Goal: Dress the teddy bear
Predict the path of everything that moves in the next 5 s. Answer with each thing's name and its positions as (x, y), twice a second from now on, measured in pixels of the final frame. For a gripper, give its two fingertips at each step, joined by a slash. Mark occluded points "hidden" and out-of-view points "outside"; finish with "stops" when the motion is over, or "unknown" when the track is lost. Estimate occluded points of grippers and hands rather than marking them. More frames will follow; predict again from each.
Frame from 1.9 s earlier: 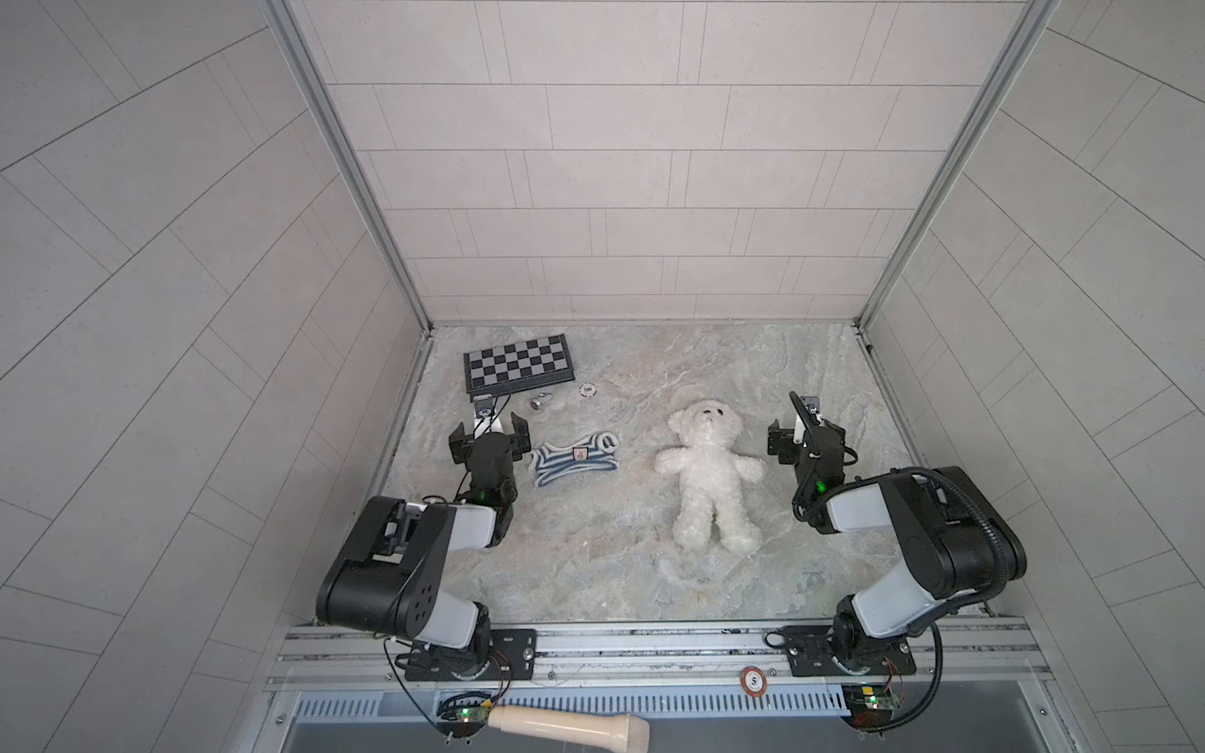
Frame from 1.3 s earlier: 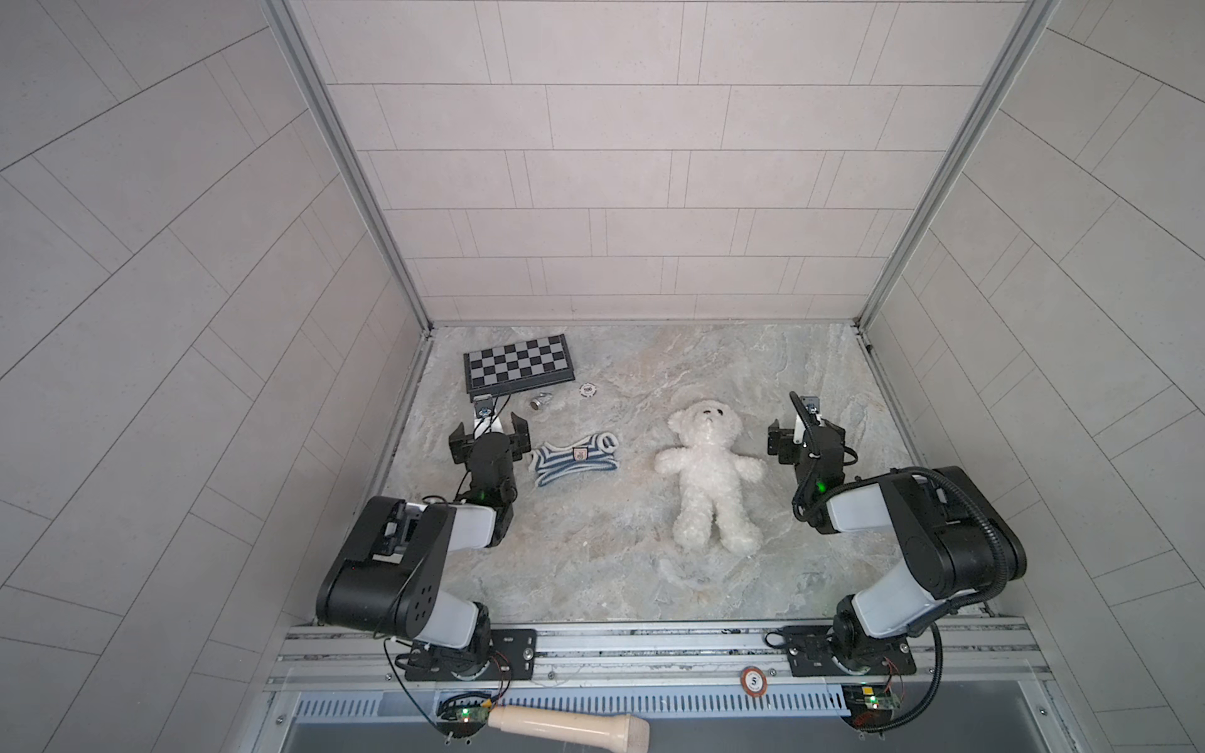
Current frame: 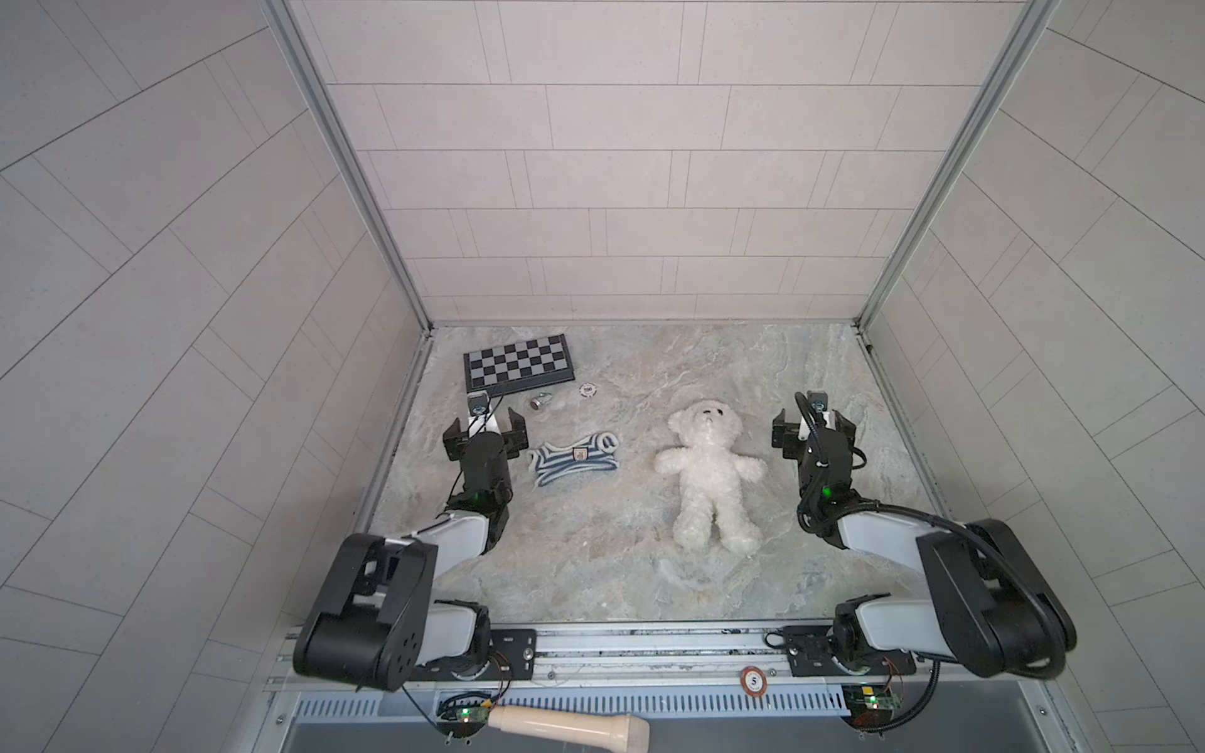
white teddy bear: (710, 474) (710, 474) (707, 477) (690, 503) (683, 514) (683, 514) (683, 514) (690, 532) (691, 533) (691, 531) (700, 526)
left gripper: (456, 418)/(510, 407) (490, 413)/(542, 405) (526, 426)/(573, 422) (535, 441)/(580, 438) (530, 450)/(575, 445) (537, 457)/(581, 453) (548, 463)/(589, 461) (522, 462)/(565, 457) (509, 459)/(554, 451) (509, 459)/(555, 451) (524, 458)/(563, 455)
right gripper: (781, 410)/(836, 410) (714, 429)/(747, 426) (685, 472)/(716, 464) (666, 519)/(696, 507) (664, 507)/(690, 496) (657, 498)/(682, 487) (646, 497)/(670, 486) (643, 516)/(665, 528) (635, 517)/(659, 532) (628, 520)/(652, 535) (647, 511)/(668, 518)

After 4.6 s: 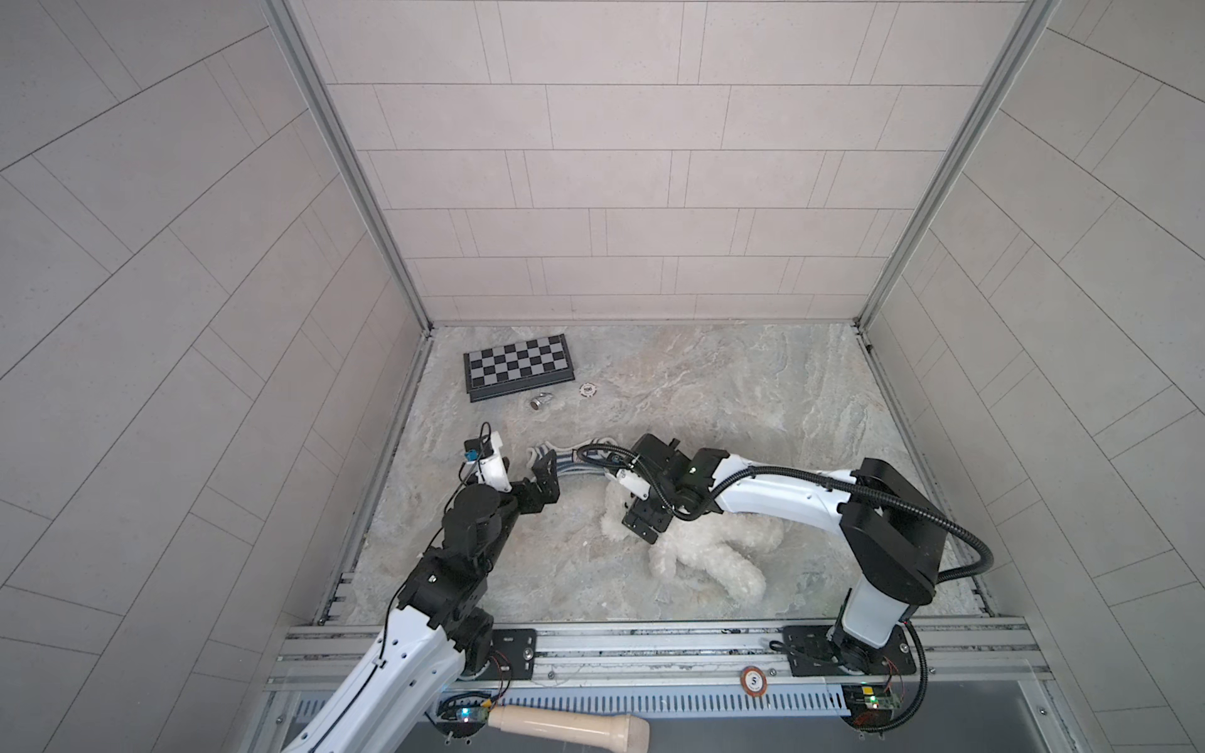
white teddy bear: (691, 531) (704, 524) (717, 518) (726, 512) (729, 510) (729, 510) (730, 510) (730, 510) (729, 511) (726, 515) (726, 521)
blue and white striped sweater: (574, 459) (574, 459) (574, 459) (574, 459) (574, 459) (574, 459) (574, 459) (577, 472) (584, 502) stops
left gripper: (508, 457)/(555, 450) (530, 458)/(566, 457) (552, 459)/(576, 464) (564, 463)/(586, 473) (566, 462)/(586, 473) (567, 462)/(584, 471) (574, 465)/(585, 471) (584, 475)/(592, 479) (596, 494)/(603, 497) stops
right gripper: (627, 523)/(651, 538) (654, 506)/(674, 511) (680, 489)/(697, 484) (695, 476)/(710, 468) (699, 473)/(714, 465) (699, 473)/(714, 465) (700, 472)/(715, 464) (702, 471)/(717, 463) (700, 472)/(715, 465) (695, 478)/(710, 469) (694, 484)/(710, 475)

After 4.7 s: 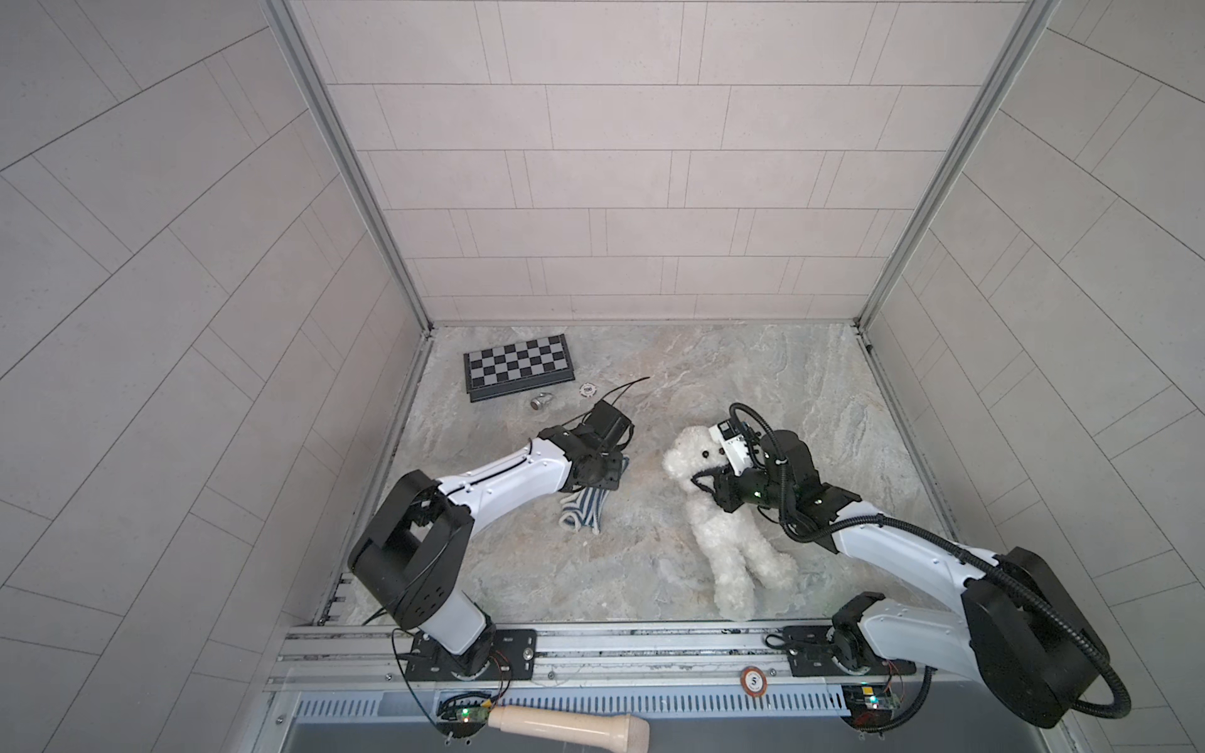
white teddy bear: (725, 516) (727, 523) (730, 530) (730, 533) (730, 534) (715, 537) (689, 540) (689, 540) (691, 542) stops
blue and white striped sweater: (587, 501) (587, 502) (587, 502) (587, 503) (586, 504) (598, 507) (618, 510) (614, 503) (623, 501) (645, 520) (662, 537)
left gripper: (599, 488)/(606, 489) (600, 492)/(609, 496) (602, 497)/(613, 502) (602, 499)/(614, 505) (600, 501)/(610, 507) (605, 505)/(614, 506) (616, 508)/(623, 503) (623, 505)/(631, 495) (648, 495)/(653, 488) (678, 503)/(680, 497) (698, 506)/(700, 501)
right gripper: (693, 480)/(708, 471) (695, 486)/(710, 477) (698, 493)/(713, 483) (699, 495)/(714, 486) (699, 498)/(714, 488) (684, 507)/(697, 496) (659, 521)/(670, 506) (659, 525)/(670, 510) (668, 529)/(680, 514) (678, 543)/(688, 526) (685, 559)/(693, 541)

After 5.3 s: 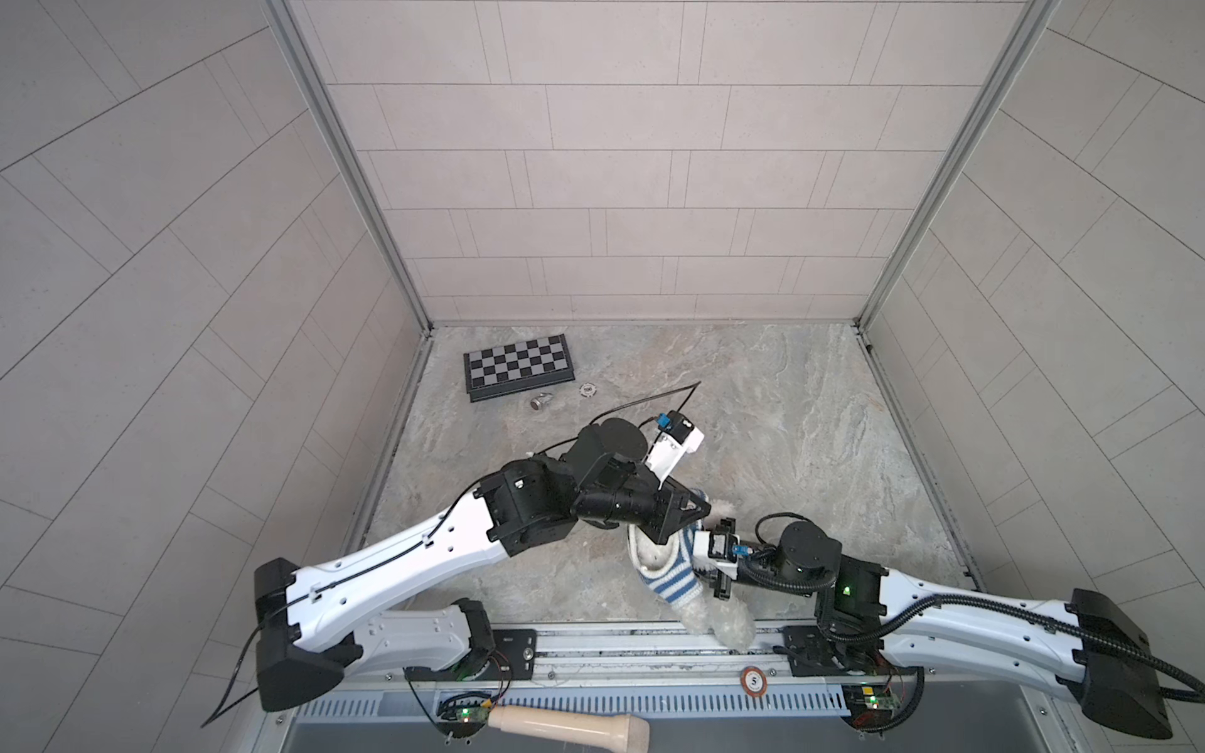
white teddy bear: (697, 553) (697, 553) (698, 551) (699, 549) (699, 548) (699, 548) (700, 547) (699, 546) (693, 545) (650, 505) (630, 482)
blue and white striped sweater: (668, 548) (670, 552) (675, 549) (678, 537) (678, 530) (679, 529) (681, 529) (679, 530) (671, 533) (630, 512) (622, 492)
left gripper: (708, 512)/(710, 506) (713, 511)/(715, 505) (714, 505)/(716, 498) (673, 501)/(674, 493) (662, 515)/(663, 507) (677, 530)/(679, 520) (684, 533)/(685, 521) (684, 532)/(684, 521) (670, 534)/(670, 523) (623, 515)/(622, 505) (624, 507)/(619, 497)
right gripper: (691, 570)/(697, 550) (696, 573)/(702, 554) (702, 571)/(708, 552) (704, 567)/(710, 549) (704, 567)/(710, 548) (704, 567)/(710, 548) (702, 566)/(708, 547) (699, 565)/(705, 546) (695, 566)/(709, 531) (690, 545)/(706, 502) (673, 471)/(680, 450)

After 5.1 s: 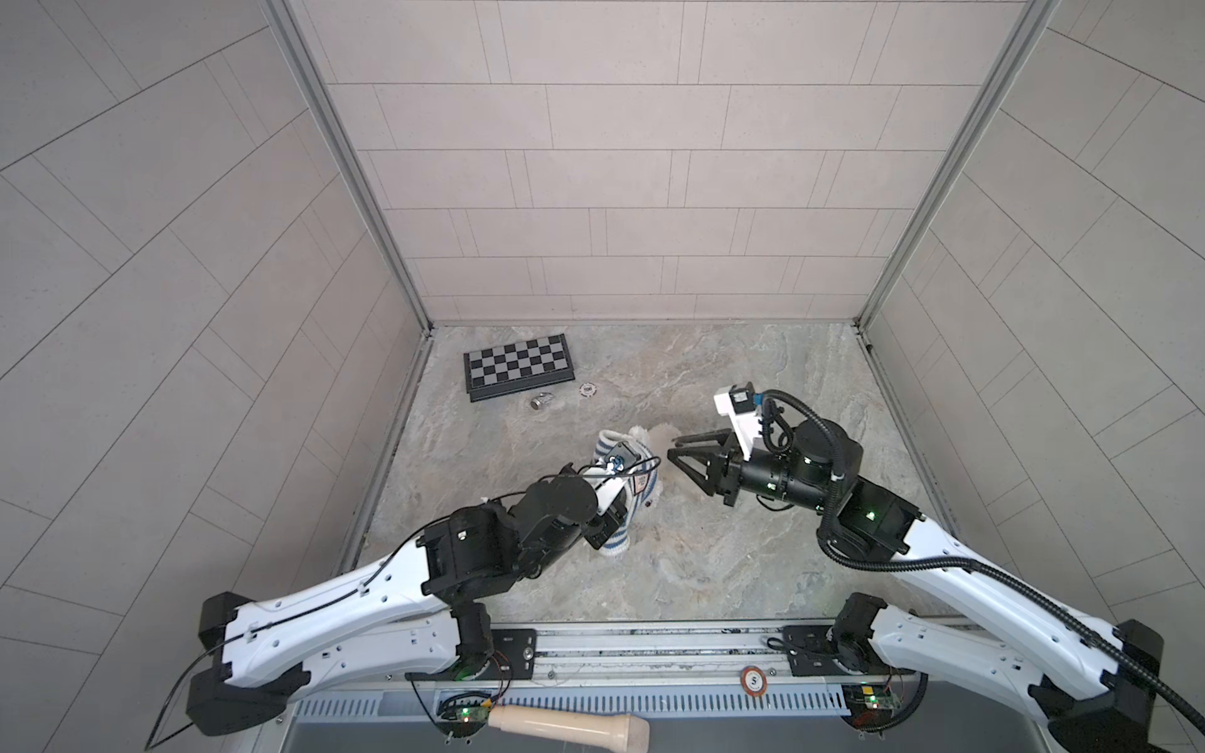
white teddy bear: (629, 480) (636, 480) (638, 480) (639, 482) (644, 484) (655, 464) (666, 445) (672, 433) stops
blue and white striped sweater: (623, 489) (633, 491) (636, 495) (638, 495) (644, 491) (642, 473) (640, 455) (639, 444) (641, 444) (648, 447) (657, 451)
left gripper: (627, 506)/(621, 497) (635, 506)/(629, 497) (638, 508)/(633, 499) (637, 509)/(631, 500) (631, 508)/(625, 499) (630, 487)/(625, 479) (629, 466)/(625, 460) (631, 454)/(627, 448) (636, 454)/(632, 448) (642, 457)/(638, 451) (648, 462)/(644, 456)
right gripper: (668, 454)/(674, 439) (661, 461)/(663, 454) (659, 462)/(661, 456) (663, 462)/(665, 457) (677, 463)/(681, 458) (674, 481)/(678, 468) (670, 499)/(674, 479) (670, 505)/(673, 482) (673, 491)/(677, 473) (680, 487)/(683, 473) (689, 488)/(693, 480)

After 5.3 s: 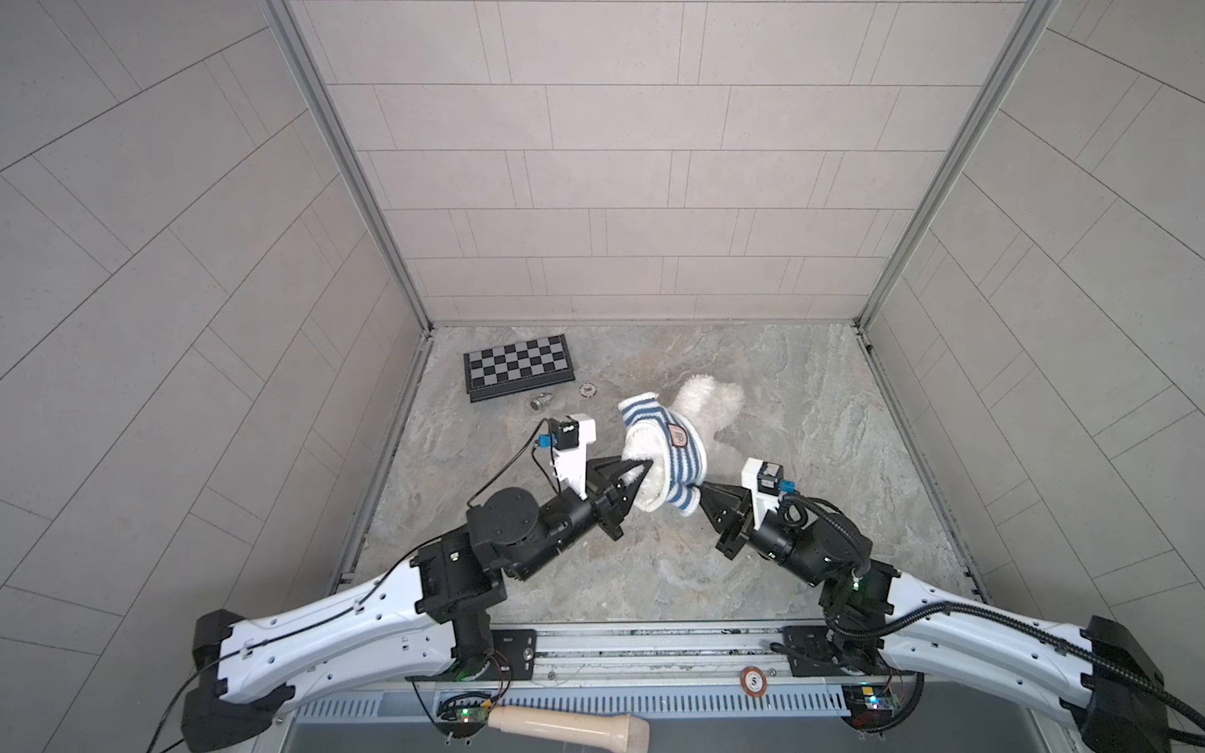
white teddy bear: (680, 439) (670, 457) (661, 475) (654, 489) stops
blue and white striped sweater: (663, 454) (659, 468) (655, 483) (652, 495) stops
left gripper: (651, 465)/(648, 459) (647, 482)/(642, 475) (642, 499)/(637, 490) (639, 512)/(633, 503) (642, 512)/(636, 502) (640, 510)/(634, 501) (631, 511)/(625, 501) (631, 512)/(625, 503) stops
right gripper: (695, 489)/(699, 484) (689, 481)/(692, 474) (684, 472)/(686, 465) (680, 466)/(682, 459) (682, 473)/(683, 465) (684, 481)/(686, 471) (692, 476)/(694, 470) (686, 476)/(689, 467) (681, 477)/(684, 466) stops

